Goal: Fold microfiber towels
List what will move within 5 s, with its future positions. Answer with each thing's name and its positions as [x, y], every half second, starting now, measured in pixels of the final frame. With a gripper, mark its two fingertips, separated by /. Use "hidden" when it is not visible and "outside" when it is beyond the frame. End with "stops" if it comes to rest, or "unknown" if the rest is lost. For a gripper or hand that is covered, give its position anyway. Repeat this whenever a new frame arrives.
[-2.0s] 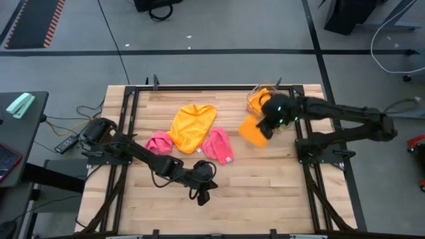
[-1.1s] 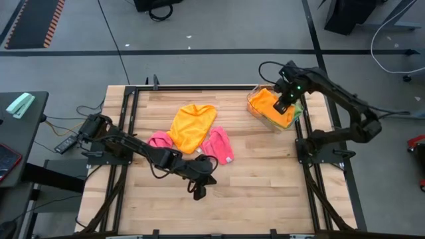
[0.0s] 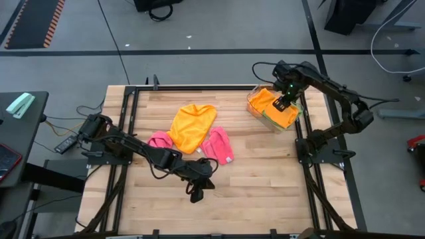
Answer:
pink microfiber towel: [159, 143] [159, 143] [159, 143] [159, 143] [159, 143] [170, 159] [202, 175] [209, 178] stops
robot's left gripper: [214, 187]/[214, 189] [214, 186]/[214, 187] [199, 170]/[199, 171] [177, 157]/[177, 160] [156, 148]/[154, 156] [173, 159]/[173, 159] [202, 165]/[202, 165] [207, 165]/[207, 165] [207, 161]/[207, 162] [212, 171]/[212, 172] [216, 176]/[216, 176]
robot's right gripper: [285, 107]/[290, 102] [271, 108]/[276, 103] [233, 130]/[236, 124] [226, 149]/[229, 143] [222, 149]/[225, 143] [222, 150]/[225, 144] [223, 158]/[226, 153] [222, 158]/[225, 154] [224, 161]/[227, 154] [230, 172]/[232, 164] [233, 174]/[235, 166]

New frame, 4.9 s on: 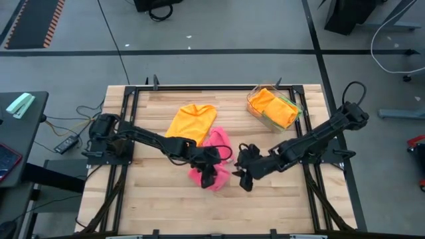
pink microfiber towel: [209, 177] [211, 177] [213, 177] [214, 178] [215, 179] [216, 181] [219, 181] [221, 181] [223, 181] stops
robot's left gripper: [217, 175]/[217, 176] [204, 174]/[205, 181] [202, 182]/[200, 189] [204, 181]/[202, 186] [202, 181]/[202, 181] [206, 175]/[206, 175] [211, 169]/[211, 170] [211, 169]/[212, 170] [219, 173]/[219, 174] [220, 166]/[220, 166] [217, 171]/[217, 171]
robot's right gripper: [232, 172]/[234, 165] [232, 179]/[235, 172] [235, 168]/[238, 161] [233, 170]/[237, 163] [235, 181]/[237, 174] [224, 175]/[225, 167] [220, 176]/[221, 165] [221, 174]/[221, 172] [224, 175]/[224, 174] [231, 182]/[231, 180] [233, 177]/[234, 174]

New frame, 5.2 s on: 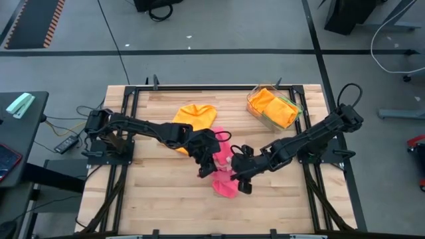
pink microfiber towel: [225, 181] [226, 181] [226, 182] [226, 182] [226, 182] [225, 184] [224, 188] [223, 189] [228, 186] [232, 183] [241, 176]
robot's left gripper: [217, 170]/[217, 171] [217, 170]/[217, 171] [221, 173]/[221, 175] [223, 176]/[223, 183] [226, 177]/[226, 180] [225, 182]/[225, 182] [221, 191]/[221, 191] [218, 194]/[218, 194] [218, 186]/[217, 188] [206, 164]/[206, 168] [222, 159]/[220, 170]
robot's right gripper: [232, 177]/[233, 170] [228, 176]/[228, 175] [230, 175]/[230, 175] [230, 175]/[230, 175] [230, 176]/[230, 176] [229, 175]/[229, 171] [228, 180]/[226, 169] [222, 185]/[219, 176] [223, 175]/[223, 175] [233, 167]/[233, 166] [243, 158]/[243, 158]

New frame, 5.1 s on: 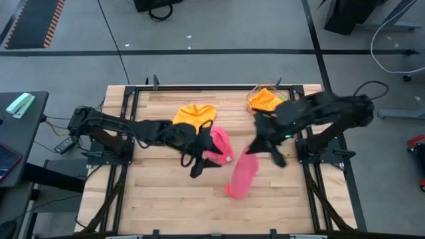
pink microfiber towel: [243, 175] [245, 180] [245, 175] [237, 163] [236, 165] [234, 166] [233, 167] [232, 167] [233, 167] [232, 157] [231, 149]
robot's left gripper: [224, 155]/[222, 166] [235, 145]/[232, 157] [239, 150]/[236, 163] [239, 144]/[239, 156] [236, 144]/[237, 153] [225, 149]/[226, 154] [219, 154]/[219, 160] [220, 153]/[221, 160] [221, 153]/[224, 162] [219, 149]/[220, 149] [212, 125]/[212, 125]
robot's right gripper: [246, 154]/[246, 154] [260, 174]/[259, 174] [249, 162]/[249, 162] [245, 149]/[245, 149] [239, 149]/[239, 149] [240, 151]/[240, 151] [239, 151]/[239, 150] [238, 150]/[238, 150] [238, 149]/[238, 149] [243, 149]/[243, 149] [264, 120]/[264, 120]

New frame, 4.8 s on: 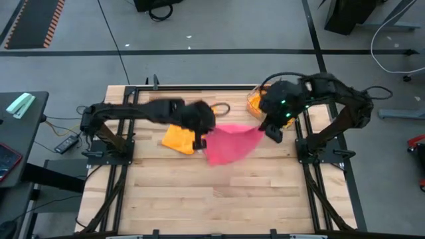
pink microfiber towel: [232, 143] [231, 158] [231, 176] [232, 196] [232, 206] [232, 205] [232, 204] [231, 203] [230, 203] [224, 193] [212, 173]
robot's left gripper: [214, 132]/[214, 132] [208, 149]/[208, 149] [199, 210]/[199, 211] [200, 227]/[200, 228] [203, 200]/[203, 201] [202, 194]/[202, 199] [203, 187]/[199, 196] [207, 191]/[200, 196] [201, 195]/[201, 195] [209, 184]/[209, 184] [203, 168]/[203, 168]
robot's right gripper: [259, 132]/[259, 132] [263, 138]/[263, 138] [262, 200]/[262, 200] [264, 214]/[264, 214] [260, 196]/[260, 196] [258, 193]/[259, 189] [263, 181]/[264, 174] [255, 185]/[257, 178] [251, 187]/[252, 181] [247, 195]/[247, 188] [246, 184]/[246, 176]

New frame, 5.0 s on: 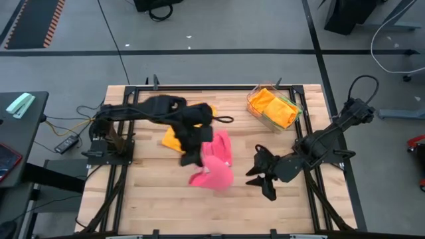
pink microfiber towel: [212, 173] [163, 208] [183, 198] [187, 196] [194, 191] [200, 190] [213, 190] [225, 194] [231, 198] [235, 201] [239, 204]
robot's left gripper: [203, 168]/[203, 168] [170, 196]/[170, 196] [181, 178]/[181, 178] [193, 182]/[193, 182] [198, 180]/[198, 181] [200, 180]/[200, 180] [200, 187]/[199, 188] [210, 185]/[207, 194] [224, 179]/[221, 191] [227, 179]/[224, 189] [221, 196]/[221, 197]
robot's right gripper: [246, 184]/[246, 176] [247, 176]/[247, 167] [246, 176]/[247, 168] [232, 183]/[232, 174] [220, 190]/[219, 175] [212, 183]/[212, 172] [221, 188]/[221, 188] [233, 196]/[233, 196] [239, 194]/[239, 194] [242, 192]/[242, 192] [248, 207]/[248, 206]

